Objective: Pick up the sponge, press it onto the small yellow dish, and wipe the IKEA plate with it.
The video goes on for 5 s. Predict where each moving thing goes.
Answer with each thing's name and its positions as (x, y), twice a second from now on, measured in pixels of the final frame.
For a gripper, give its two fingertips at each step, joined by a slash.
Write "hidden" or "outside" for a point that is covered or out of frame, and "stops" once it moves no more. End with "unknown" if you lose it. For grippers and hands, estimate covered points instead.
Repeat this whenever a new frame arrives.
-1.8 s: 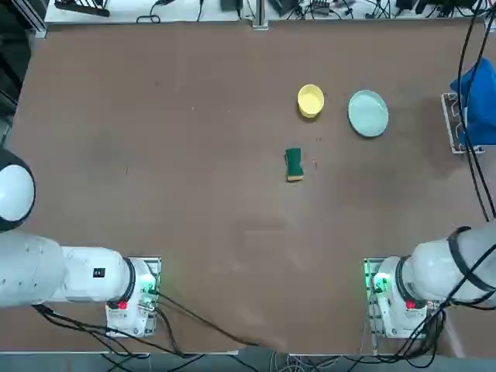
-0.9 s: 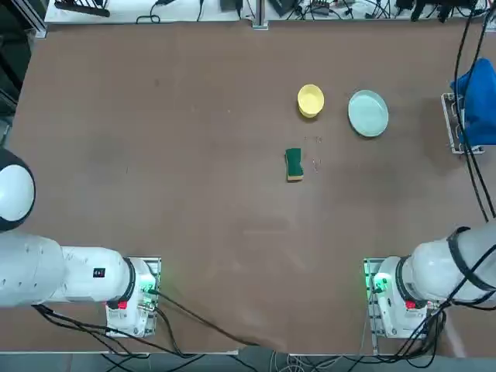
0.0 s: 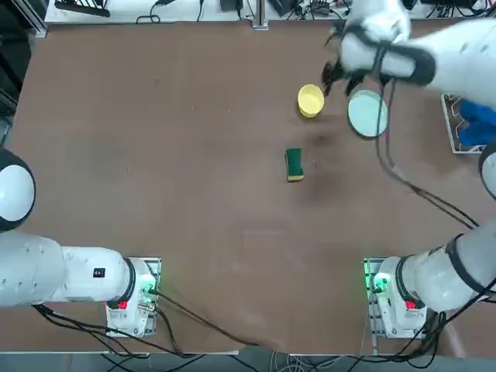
green and yellow sponge: (295, 164) (295, 164) (295, 164) (295, 164) (295, 162) (296, 154) (303, 131) (313, 103) (315, 98) (314, 100) (312, 103)
right gripper: (325, 95)/(347, 95) (303, 126)/(322, 128) (286, 153)/(304, 155) (285, 163)/(303, 165) (289, 165)/(299, 166) (291, 155)/(301, 157) (298, 131)/(308, 133) (308, 104)/(317, 105) (312, 98)/(319, 100) (310, 101)/(318, 103) (308, 103)/(316, 105)

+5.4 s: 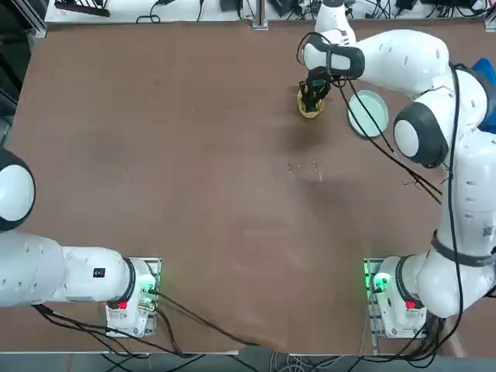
green and yellow sponge: (311, 105) (311, 105) (311, 105) (312, 100) (316, 80) (343, 74) (365, 102) (365, 118) (370, 119) (376, 117) (373, 112)
right gripper: (307, 105)/(315, 106) (307, 105)/(315, 106) (307, 105)/(315, 106) (309, 100)/(316, 101) (312, 80)/(320, 81) (339, 74)/(347, 76) (361, 102)/(368, 105) (362, 118)/(368, 122) (367, 119)/(373, 122) (373, 116)/(379, 120) (370, 111)/(376, 115)

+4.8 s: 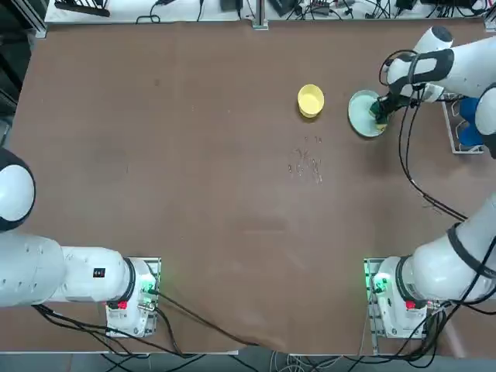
green and yellow sponge: (379, 116) (367, 107) (359, 104) (357, 110) (361, 120) (374, 122) (379, 115) (370, 106) (361, 106) (358, 113) (366, 121)
right gripper: (376, 115)/(382, 119) (363, 107)/(370, 111) (355, 105)/(362, 108) (353, 111)/(360, 115) (359, 120)/(365, 124) (372, 121)/(377, 126) (376, 115)/(382, 119) (367, 106)/(373, 110) (358, 106)/(364, 110) (355, 114)/(361, 118) (363, 122)/(369, 126)

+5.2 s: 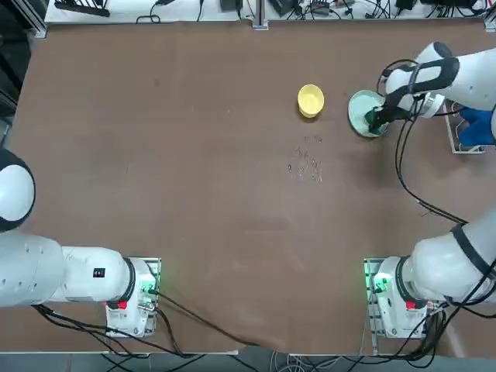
green and yellow sponge: (373, 123) (375, 118) (368, 106) (367, 98) (353, 112) (327, 138) (306, 155) (300, 160) (299, 155) stops
right gripper: (370, 123)/(376, 127) (372, 117)/(378, 121) (365, 106)/(371, 110) (363, 98)/(370, 102) (350, 112)/(357, 115) (323, 138)/(331, 140) (302, 155)/(311, 157) (294, 159)/(305, 162) (290, 149)/(308, 153) (292, 117)/(312, 122) (316, 75)/(336, 80)

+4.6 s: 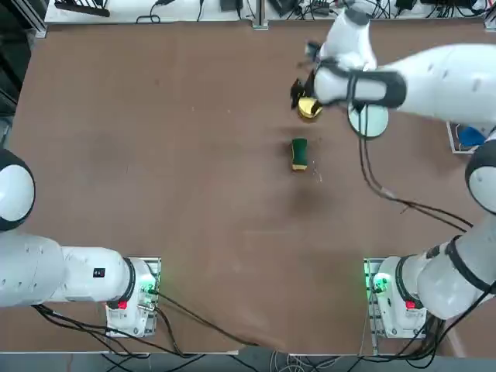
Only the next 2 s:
right gripper: (293, 108)/(313, 113) (324, 64)/(344, 69) (354, 48)/(376, 52) (383, 33)/(408, 36) (413, 18)/(440, 19)

